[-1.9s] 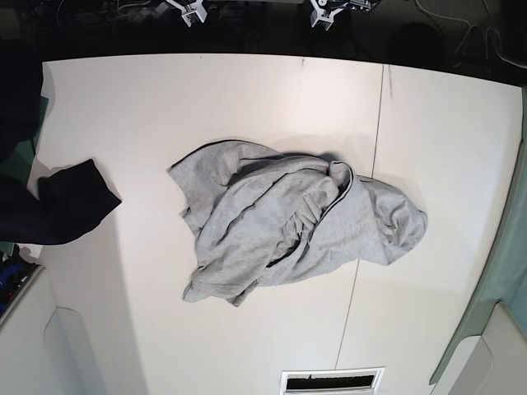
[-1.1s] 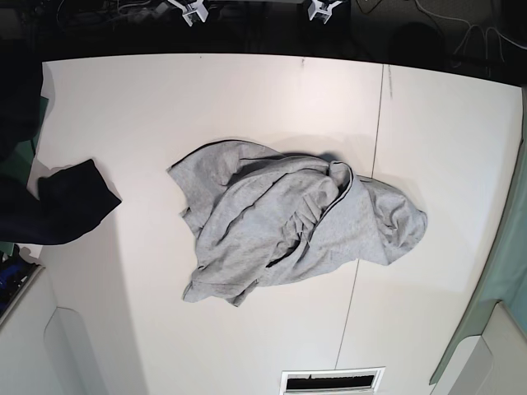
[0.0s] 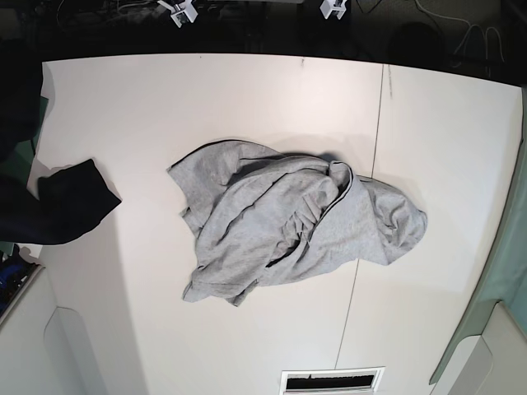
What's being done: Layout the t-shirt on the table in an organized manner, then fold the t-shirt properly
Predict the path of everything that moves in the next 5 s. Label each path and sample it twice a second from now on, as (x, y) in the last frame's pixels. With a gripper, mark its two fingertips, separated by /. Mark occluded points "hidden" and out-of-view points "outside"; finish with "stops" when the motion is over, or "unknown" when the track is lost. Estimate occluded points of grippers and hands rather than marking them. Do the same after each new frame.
grey t-shirt: (288, 217) (288, 217) (288, 217) (288, 217) (288, 217) (288, 217) (289, 217) (290, 227) (277, 234) (257, 237) (263, 229)
robot's left gripper: outside outside (346, 6)/(340, 5) (402, 61)/(385, 55) (398, 167)/(376, 158) (364, 227)/(344, 220) (334, 208)/(313, 200) (334, 215)/(332, 214) (374, 272)/(373, 272) (375, 263)/(374, 263) (379, 277)/(378, 276)
robot's right gripper: outside outside outside (180, 22)/(167, 34) (192, 182)/(166, 194) (232, 246)/(207, 248) (223, 229)/(199, 230) (220, 228)/(219, 229) (180, 288)/(178, 289) (87, 295)/(85, 294) (84, 293)/(83, 292)

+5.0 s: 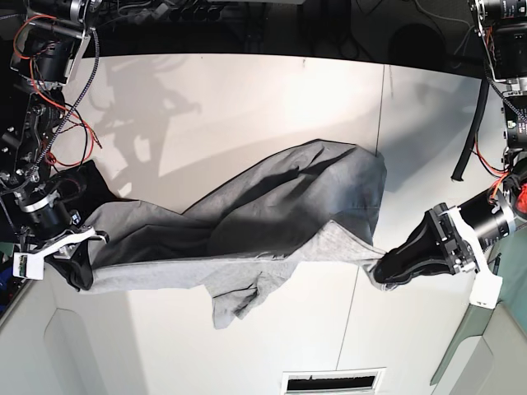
grey t-shirt: (263, 229) (279, 226) (291, 256) (289, 267) (265, 200) (263, 193) (262, 191) stops
robot's left gripper: (379, 277)/(378, 276) (393, 261)/(392, 261) (461, 345)/(460, 345) (467, 297)/(467, 296) (404, 152)/(403, 151) (407, 155)/(401, 150) (411, 161)/(405, 156) (408, 154)/(408, 154) (421, 123)/(402, 116) (411, 118)/(394, 120) (382, 122)/(381, 122)
robot's right gripper: (84, 293)/(83, 292) (118, 270)/(116, 269) (154, 347)/(153, 347) (158, 290)/(156, 290) (174, 158)/(172, 158) (177, 161)/(160, 163) (155, 161)/(138, 159) (160, 165)/(159, 165) (161, 169)/(160, 169) (162, 166)/(161, 166) (168, 168)/(168, 168)

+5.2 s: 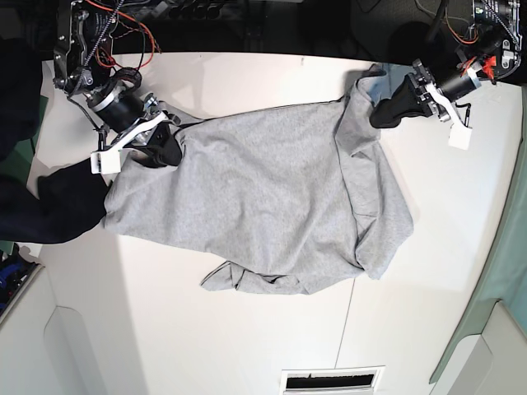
grey t-shirt: (259, 190) (280, 194) (325, 216) (315, 199) (280, 226) (275, 222) (274, 222) (276, 223) (291, 217) (315, 197) (312, 182)
robot's left gripper: (373, 126)/(372, 126) (449, 185)/(448, 185) outside (509, 334)/(508, 334) (425, 355)/(416, 357) (432, 262)/(423, 264) (419, 185)/(411, 189) (383, 187)/(381, 187) (506, 268)/(505, 267) (489, 258)/(488, 258) (462, 206)/(455, 204)
robot's right gripper: (176, 170)/(175, 170) (188, 170)/(187, 170) (186, 215)/(185, 216) (119, 319)/(118, 319) (144, 348)/(127, 346) (168, 241)/(143, 239) (153, 170)/(127, 168) (165, 163)/(146, 161) (152, 215)/(151, 215) (134, 234)/(133, 235) (125, 215)/(123, 215)

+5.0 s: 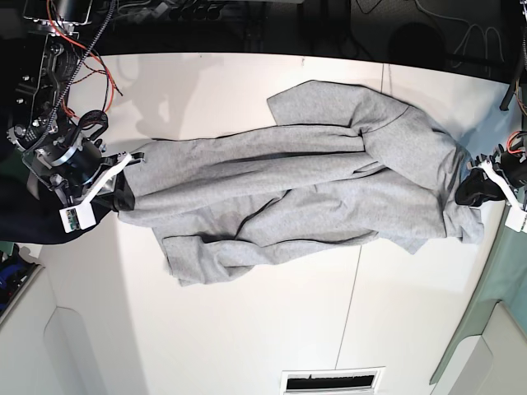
robot's left gripper: (462, 208)/(454, 206) (488, 210)/(483, 211) (486, 181)/(477, 183) (507, 164)/(499, 168) (422, 108)/(411, 109) (405, 98)/(392, 100) (383, 104)/(366, 104) (422, 136)/(421, 136) (481, 153)/(480, 153) (481, 140)/(470, 137) (500, 159)/(488, 157)
robot's right gripper: (128, 215)/(126, 216) (120, 231)/(97, 232) (145, 172)/(125, 170) (148, 192)/(129, 187) (168, 196)/(149, 191) (171, 195)/(152, 190) (171, 196)/(152, 190) (154, 208)/(154, 207) (143, 228)/(140, 227) (141, 248)/(127, 244) (218, 279)/(201, 288)

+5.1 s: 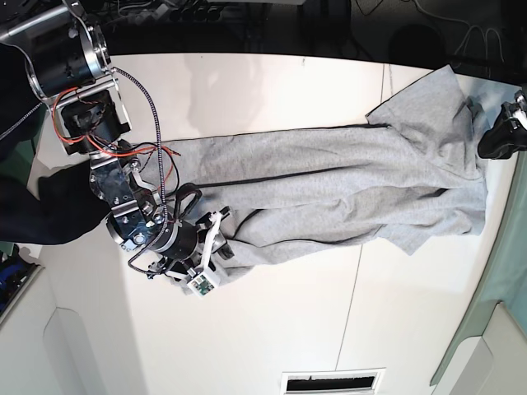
grey t-shirt: (311, 184) (310, 180) (299, 201) (306, 203) (314, 200) (315, 199) (317, 198) (317, 198) (321, 201) (331, 193) (315, 183)
robot's left gripper: (484, 157)/(471, 155) (418, 128)/(417, 128) (443, 194)/(442, 194) (466, 248)/(465, 248) (428, 266)/(428, 266) (339, 204)/(338, 204) (338, 175)/(337, 175) (337, 172)/(337, 172) (371, 184)/(370, 184) (387, 213)/(386, 212) (369, 220)/(368, 219)
robot's right gripper: (227, 262)/(212, 274) (201, 265)/(200, 266) (168, 265)/(167, 266) (186, 224)/(185, 225) (228, 200)/(227, 200) (190, 239)/(189, 240) (235, 268)/(214, 276) (249, 236)/(242, 239) (226, 234)/(224, 235) (241, 176)/(240, 177) (229, 193)/(226, 195)

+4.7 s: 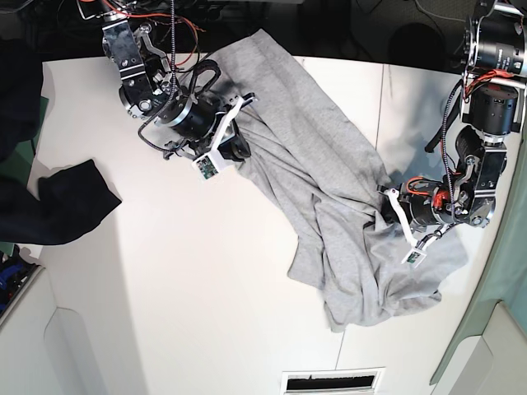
grey t-shirt: (329, 188) (306, 179) (306, 179) (306, 179) (294, 183) (275, 187) (268, 188) (268, 188) (267, 188) (269, 188) (280, 186)
robot's left gripper: (379, 216)/(379, 216) (373, 240)/(373, 239) (371, 207)/(366, 204) (381, 196)/(378, 195) (407, 204)/(406, 203) (396, 192)/(395, 192) (385, 194)/(384, 193) (371, 139)/(364, 134) (344, 117)/(336, 112) (353, 121)/(352, 121) (401, 140)/(400, 140)
robot's right gripper: (246, 162)/(244, 163) (223, 229)/(206, 235) (268, 247)/(251, 252) (271, 235)/(270, 236) (206, 238)/(206, 238) (147, 252)/(146, 252) (142, 265)/(124, 260) (156, 217)/(138, 215) (167, 172)/(160, 171) (129, 211)/(127, 211) (110, 214)/(98, 212)

